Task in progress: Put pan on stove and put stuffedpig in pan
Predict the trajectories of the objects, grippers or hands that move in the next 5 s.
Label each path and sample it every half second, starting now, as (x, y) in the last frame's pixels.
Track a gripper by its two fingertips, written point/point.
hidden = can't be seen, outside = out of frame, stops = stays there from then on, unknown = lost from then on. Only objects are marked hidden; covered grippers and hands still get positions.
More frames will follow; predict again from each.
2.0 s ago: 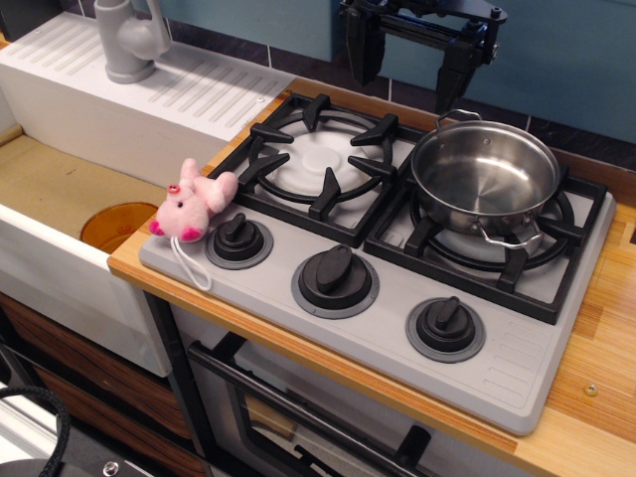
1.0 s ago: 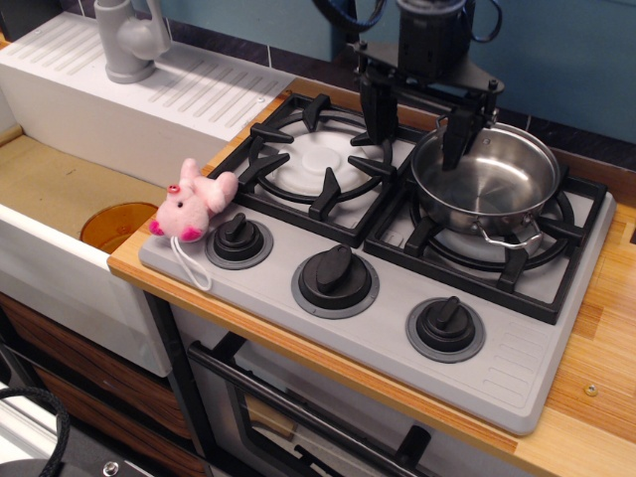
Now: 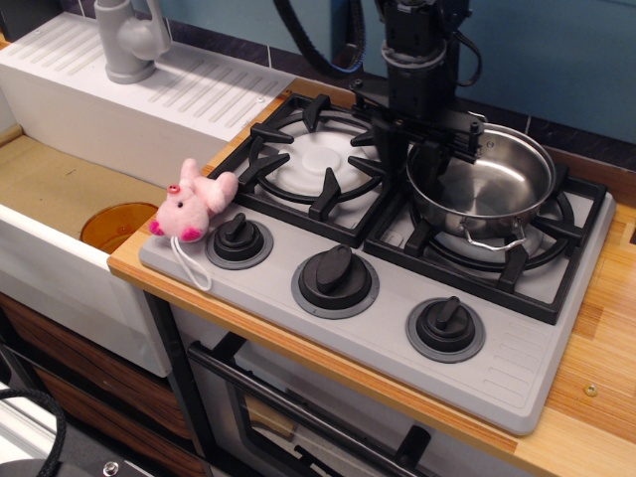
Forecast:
steel pan: (481, 183) (476, 188) (454, 166) (427, 138) (389, 98) (355, 66) (328, 78) (324, 111) (325, 137) stops
black robot gripper: (392, 177)/(422, 191) (396, 179)/(417, 189) (378, 152)/(397, 161) (355, 118)/(374, 126) (317, 77)/(335, 84) (289, 48)/(304, 56) (267, 61)/(281, 68) (263, 95)/(277, 103) (259, 116)/(284, 131) (246, 105)/(288, 131) (233, 91)/(284, 123)

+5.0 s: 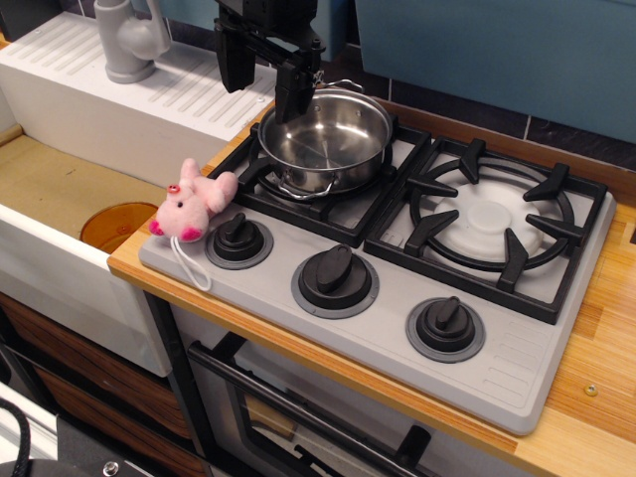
pink stuffed pig: (193, 204) (193, 204) (193, 204) (193, 204) (193, 204) (193, 204) (192, 204) (184, 202) (176, 190) (166, 161) (190, 104)
black robot gripper: (233, 91)/(284, 123) (233, 82)/(287, 112) (195, 85)/(247, 118) (151, 116)/(203, 151) (149, 154)/(203, 189) (157, 177)/(213, 214) (159, 193)/(214, 229) (148, 210)/(199, 243) (144, 204)/(185, 231) (133, 176)/(173, 203) (156, 119)/(198, 150)

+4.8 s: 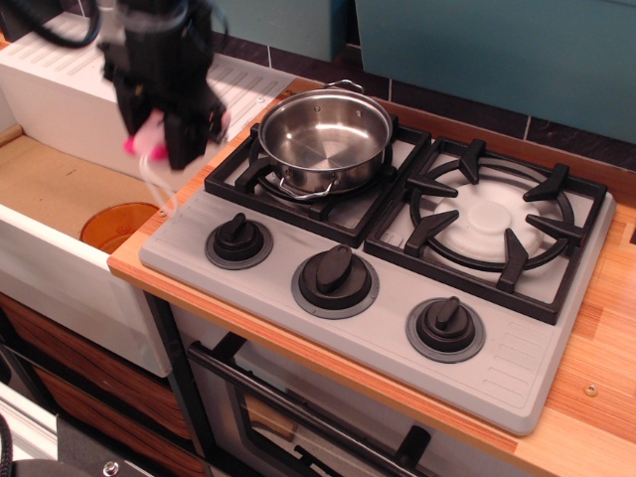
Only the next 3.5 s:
pink stuffed pig: (171, 124) (217, 75) (262, 45) (297, 58) (327, 141) (324, 139) stops
black robot gripper: (137, 139)/(179, 169) (184, 89)/(227, 121) (229, 62)/(273, 93) (259, 75)/(311, 106) (267, 79)/(331, 116) (267, 70)/(332, 105) (276, 63)/(343, 94) (288, 60)/(355, 89)

